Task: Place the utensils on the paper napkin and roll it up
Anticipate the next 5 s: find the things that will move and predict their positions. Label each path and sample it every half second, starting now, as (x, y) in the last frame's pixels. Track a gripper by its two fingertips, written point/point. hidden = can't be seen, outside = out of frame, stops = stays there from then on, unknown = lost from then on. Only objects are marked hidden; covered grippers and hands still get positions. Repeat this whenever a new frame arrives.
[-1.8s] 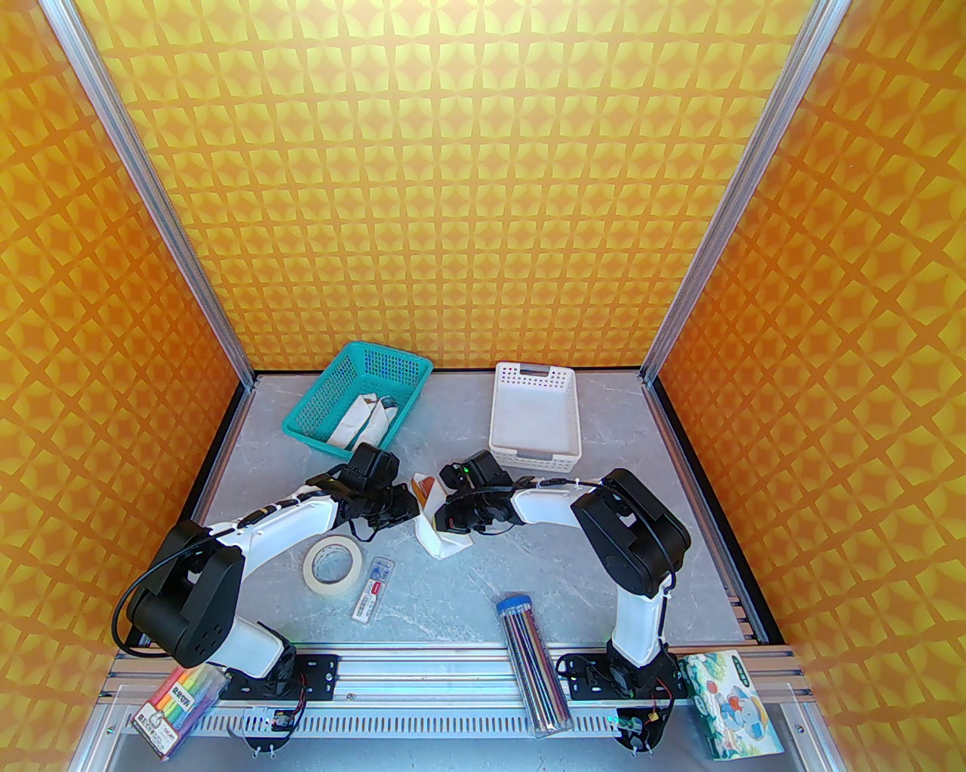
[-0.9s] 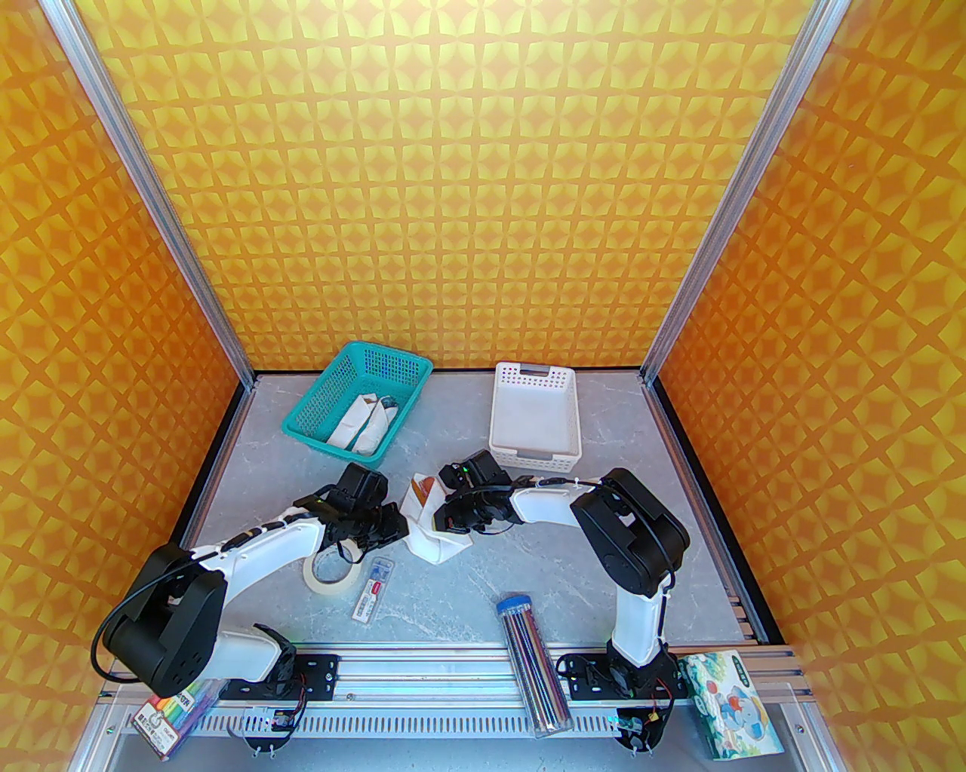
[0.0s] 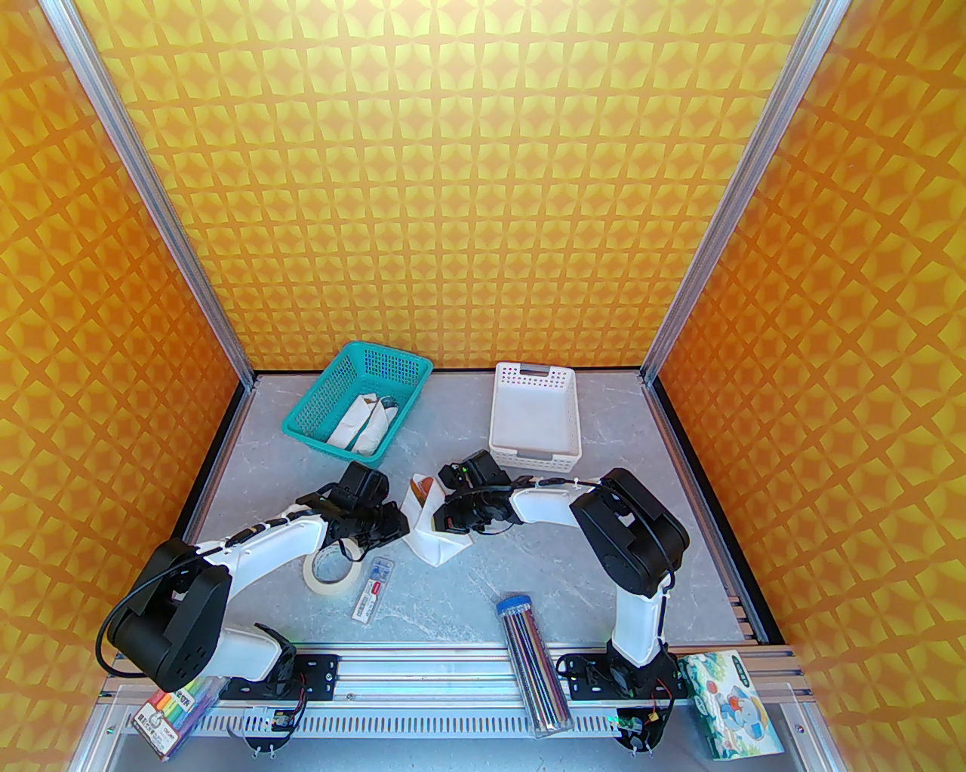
left gripper: (409, 531)/(406, 534) (421, 513)/(418, 517) (425, 516)/(422, 520) (426, 519)/(423, 522) (427, 520)/(424, 523) (427, 520)/(424, 523) (427, 517)/(424, 521) (429, 511)/(426, 515) (435, 505)/(432, 510) (444, 498)/(441, 502) (455, 493)/(452, 498)
right gripper: (432, 522)/(435, 526) (429, 522)/(432, 526) (429, 522)/(432, 526) (429, 519)/(433, 524) (436, 518)/(440, 523) (449, 527)/(453, 532) stops

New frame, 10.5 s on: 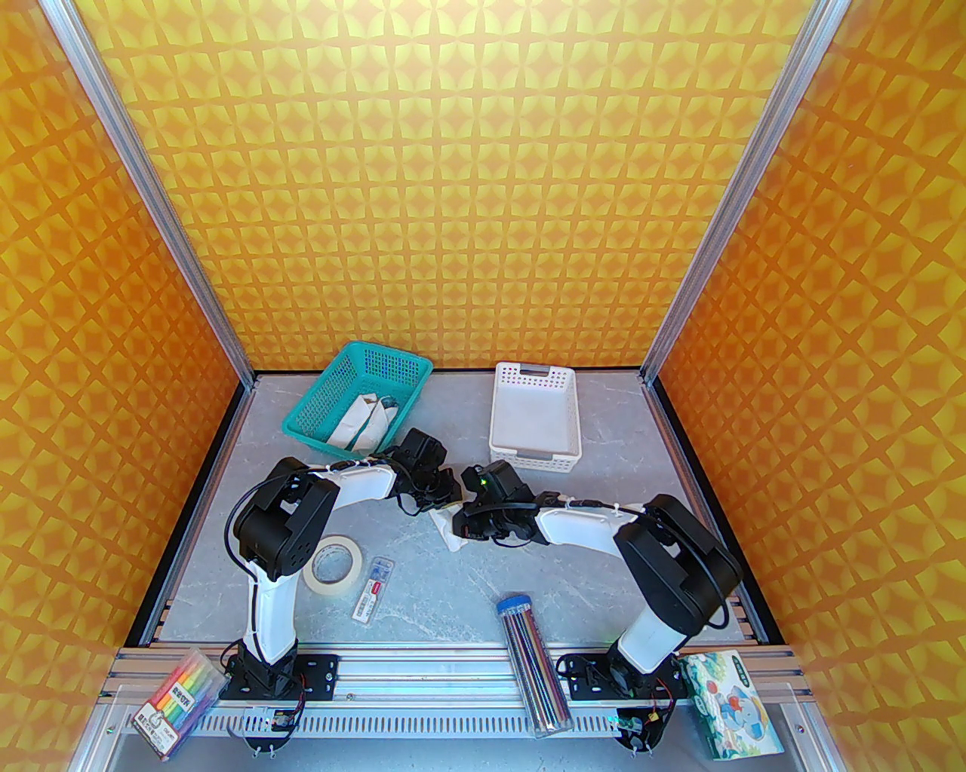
left gripper: (462, 502)/(459, 505) (463, 501)/(460, 504) (459, 479)/(451, 489) (454, 476)/(445, 487) (449, 490)/(443, 497) (444, 502)/(441, 507) (444, 503)/(441, 507) (444, 504)/(441, 507) (444, 504)/(441, 507) (446, 502)/(442, 506) (446, 491)/(437, 502)
right gripper: (450, 525)/(454, 531) (451, 529)/(456, 534) (451, 529)/(456, 534) (451, 529)/(456, 534) (451, 529)/(456, 534) (453, 526)/(458, 532) (464, 505)/(474, 515) (460, 507)/(483, 522) (453, 512)/(469, 526) (462, 517)/(468, 525) (465, 517)/(468, 523)

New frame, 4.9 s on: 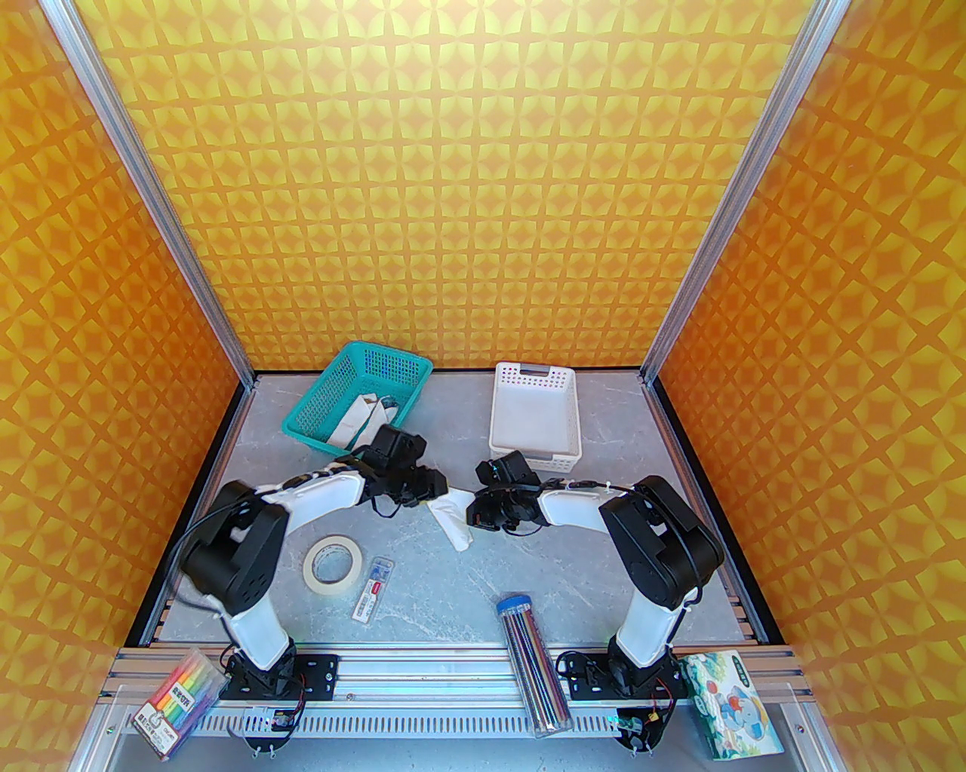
white paper napkin: (448, 510) (448, 510) (448, 510) (449, 509) (452, 507) (456, 507) (455, 504) (450, 500) (449, 481) (448, 467) (446, 466)
orange-brown spoon: hidden (447, 508) (447, 508) (448, 507) (451, 505) (456, 505) (453, 503) (446, 498) (447, 480) (446, 466) (445, 464)
green utensil: hidden (442, 510) (442, 510) (444, 509) (448, 507) (452, 507) (449, 504) (443, 500) (444, 481) (443, 466) (442, 464)
left gripper: (448, 490)/(439, 501) (429, 498)/(420, 508) (437, 500)/(424, 512) (443, 502)/(430, 513) (446, 503)/(438, 510) (448, 505)/(444, 508) (446, 503)/(443, 506) (443, 497)/(440, 500) (443, 481)/(440, 484) (443, 468)/(440, 471) (443, 466)/(439, 469)
right gripper: (465, 517)/(468, 523) (465, 517)/(468, 523) (464, 517)/(467, 523) (463, 517)/(466, 523) (463, 517)/(466, 523) (468, 518)/(472, 524) (475, 507)/(481, 513) (476, 498)/(482, 503) (464, 497)/(470, 499) (449, 496)/(456, 495) (445, 491)/(452, 489)

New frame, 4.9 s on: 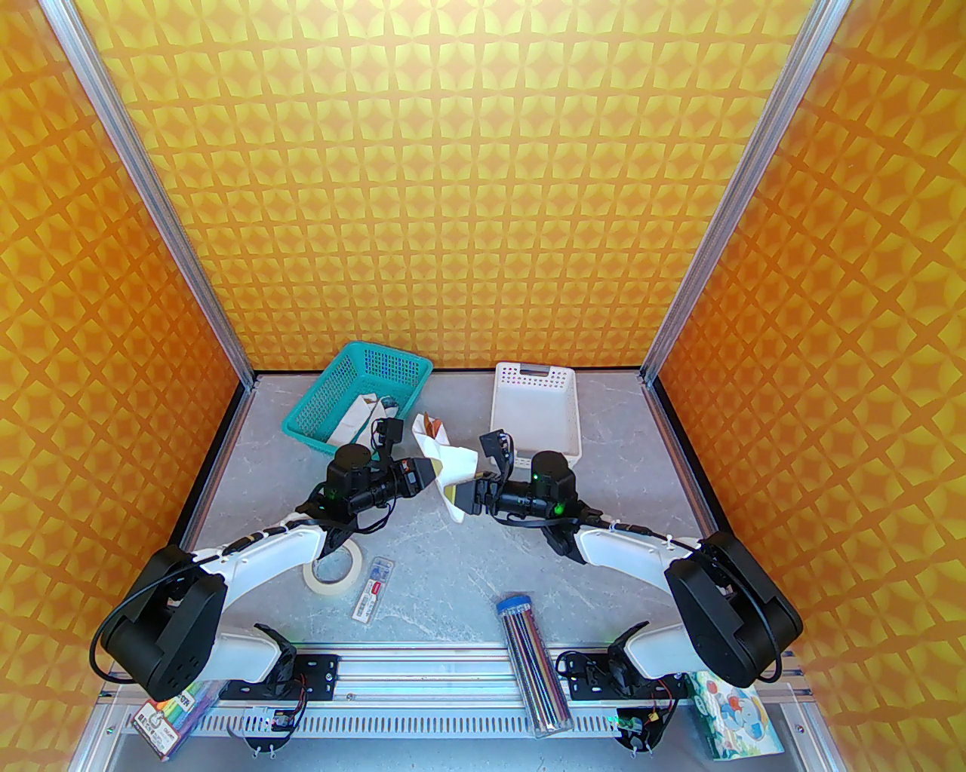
white paper napkin: (447, 466) (445, 464) (465, 443) (461, 429) (451, 433) (448, 436) stops
orange-brown spoon: (445, 464) (444, 463) (463, 443) (457, 430) (448, 433) (444, 436) stops
green utensil: (442, 464) (441, 463) (459, 443) (452, 430) (442, 433) (440, 436) stops
left gripper: (442, 466)/(439, 469) (444, 466)/(438, 469) (421, 454)/(418, 458) (427, 443)/(421, 437) (437, 439)/(430, 432) (441, 440)/(435, 435) stops
right gripper: (444, 492)/(451, 490) (448, 487)/(453, 487) (463, 467)/(468, 469) (458, 458)/(462, 460) (450, 462)/(454, 462) (446, 464)/(451, 464) (446, 467)/(451, 466) (447, 472)/(455, 468) (473, 470)/(484, 456) (474, 448)/(485, 434) (475, 434)/(483, 426)

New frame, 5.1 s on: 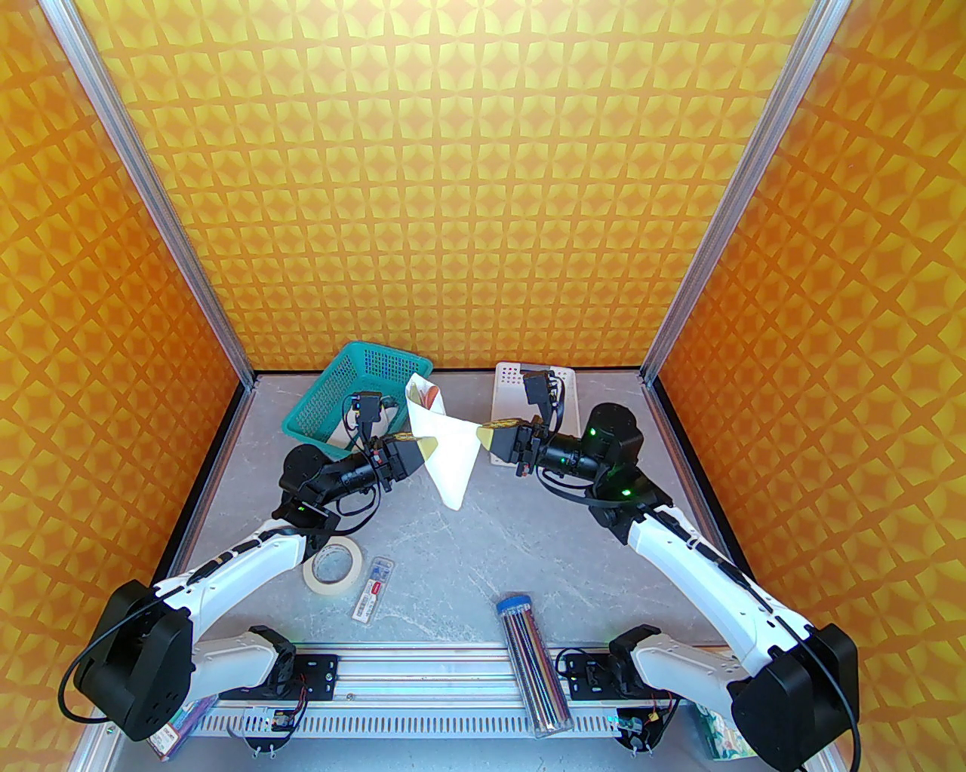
white paper napkin: (444, 440) (441, 440) (442, 437) (437, 415) (436, 410) (435, 410) (435, 408) (434, 406) (434, 405) (438, 403) (443, 401)
orange-brown spoon: (442, 440) (442, 440) (442, 437) (437, 416) (436, 411) (437, 410) (439, 410) (441, 409) (443, 409) (447, 409) (452, 409)
green utensil: (438, 442) (438, 442) (436, 439) (430, 418) (428, 413) (428, 411) (430, 410) (432, 409) (434, 408) stops
left gripper: (438, 440)/(435, 439) (438, 440)/(435, 439) (436, 437)/(433, 436) (433, 418)/(428, 416) (432, 413)/(427, 412) (434, 415)/(429, 413) (436, 416)/(430, 414) (438, 416)/(431, 415) (439, 417)/(431, 414) (434, 419)/(426, 411) (429, 422)/(422, 407)
right gripper: (475, 431)/(483, 425) (468, 431)/(474, 427) (491, 439)/(512, 422) (481, 488)/(503, 442) (445, 482)/(473, 423) (432, 460)/(463, 403) (433, 455)/(459, 404) (430, 455)/(454, 411) (428, 454)/(450, 418) (435, 445)/(453, 417) (441, 436)/(456, 417)

